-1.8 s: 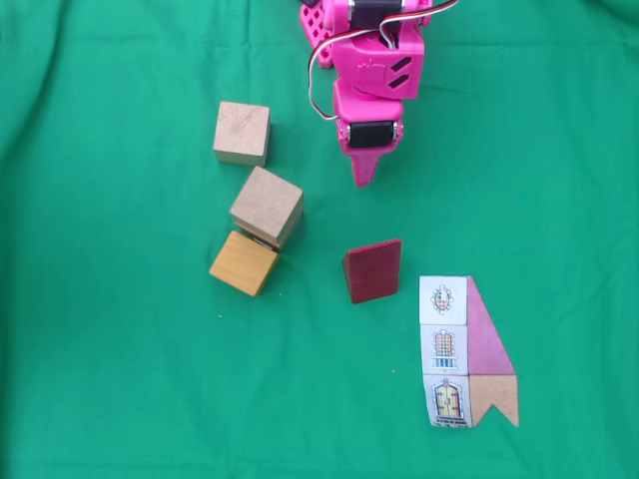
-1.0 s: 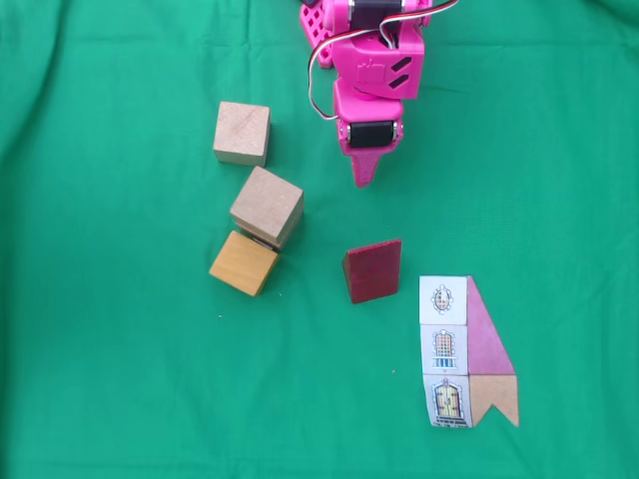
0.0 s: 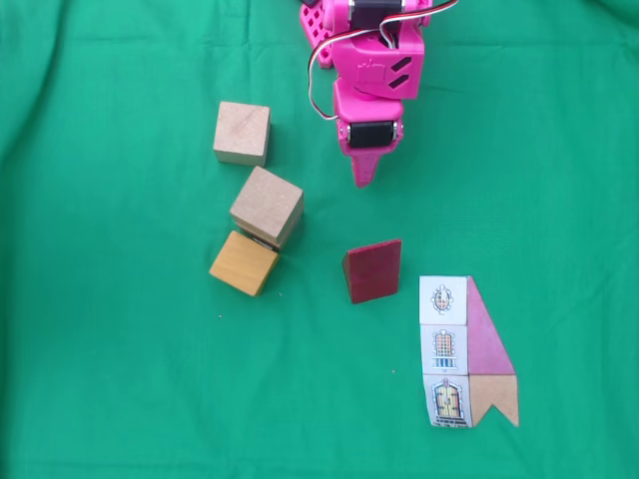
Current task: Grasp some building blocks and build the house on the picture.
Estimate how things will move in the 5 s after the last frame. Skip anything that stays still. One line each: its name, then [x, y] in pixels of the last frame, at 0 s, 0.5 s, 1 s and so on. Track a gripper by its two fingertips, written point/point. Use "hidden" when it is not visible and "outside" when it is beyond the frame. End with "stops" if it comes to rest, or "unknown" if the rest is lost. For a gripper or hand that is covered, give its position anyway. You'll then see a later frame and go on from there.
pink robot gripper: [360, 183]/[362, 187] [360, 183]/[362, 187] [366, 186]/[369, 189] [360, 186]/[370, 188] [323, 182]/[337, 184] [291, 167]/[305, 170] [271, 150]/[285, 153] [281, 139]/[294, 143] [282, 139]/[295, 144] [278, 142]/[292, 146] [257, 131]/[270, 132]

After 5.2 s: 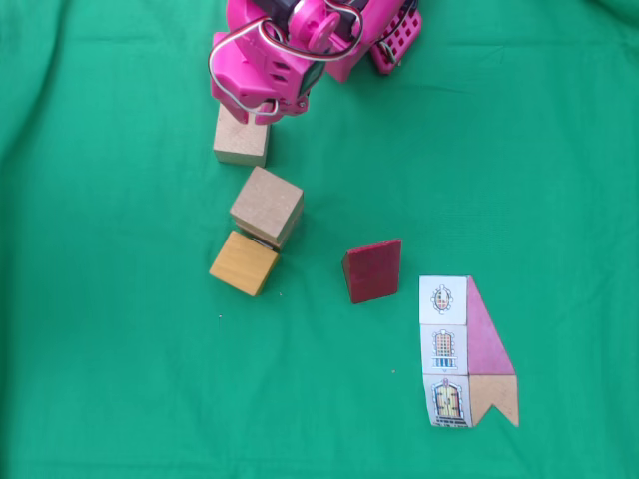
plain wooden cube: [242, 134] [242, 134] [242, 134] [242, 134] [242, 134] [242, 134] [242, 134] [242, 134] [241, 134] [237, 135] [226, 138]
pink robot gripper: [245, 123]/[258, 124] [243, 114]/[258, 113] [234, 122]/[288, 131] [222, 120]/[273, 136] [216, 121]/[269, 138] [215, 123]/[273, 138] [216, 123]/[274, 140] [216, 123]/[275, 142] [216, 123]/[275, 143] [212, 124]/[271, 142] [200, 126]/[260, 144]

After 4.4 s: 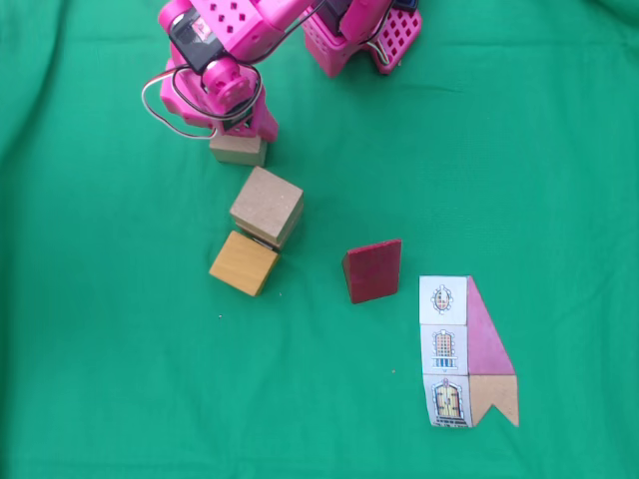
plain wooden cube: [240, 135] [228, 138] [216, 141] [204, 141] [182, 134] [192, 144] [225, 165] [249, 181] [258, 186] stops
pink robot gripper: [215, 124]/[274, 142] [203, 126]/[262, 143] [191, 128]/[251, 145] [176, 127]/[240, 147] [151, 120]/[219, 147] [162, 128]/[231, 157] [197, 145]/[266, 174] [222, 159]/[291, 188] [230, 165]/[299, 195] [232, 167]/[300, 198] [233, 169]/[301, 201]

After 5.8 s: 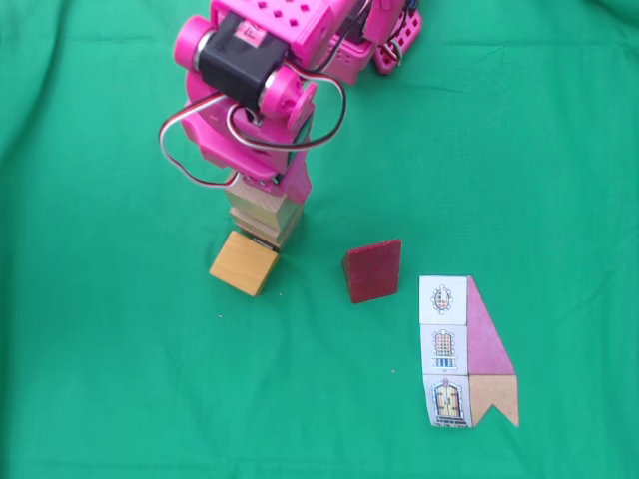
pink robot gripper: [234, 171]/[302, 204] [232, 174]/[301, 208] [231, 174]/[299, 207] [231, 174]/[298, 207] [229, 175]/[296, 209] [225, 175]/[303, 218] [232, 190]/[320, 227] [245, 215]/[339, 235] [258, 239]/[359, 244] [280, 248]/[375, 240] [304, 253]/[391, 234]

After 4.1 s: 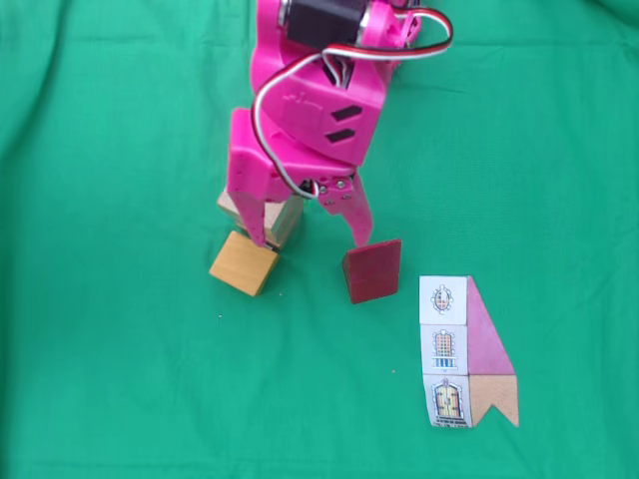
pink robot gripper: [261, 244]/[362, 245] [285, 249]/[378, 239] [309, 254]/[394, 233] [333, 258]/[409, 227] [333, 266]/[407, 233] [333, 273]/[404, 239] [333, 279]/[401, 244] [333, 279]/[395, 248] [333, 279]/[388, 252] [333, 275]/[384, 250] [333, 269]/[390, 240]

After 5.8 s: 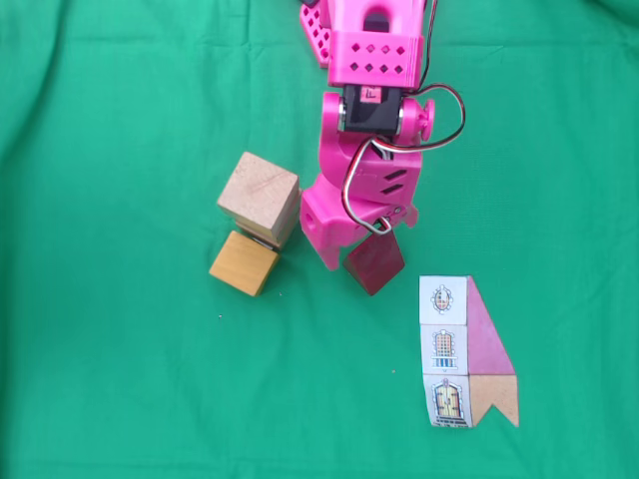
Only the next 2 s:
pink robot gripper: [333, 269]/[412, 227] [336, 287]/[414, 244] [340, 283]/[417, 238] [341, 275]/[417, 231] [341, 275]/[417, 231]

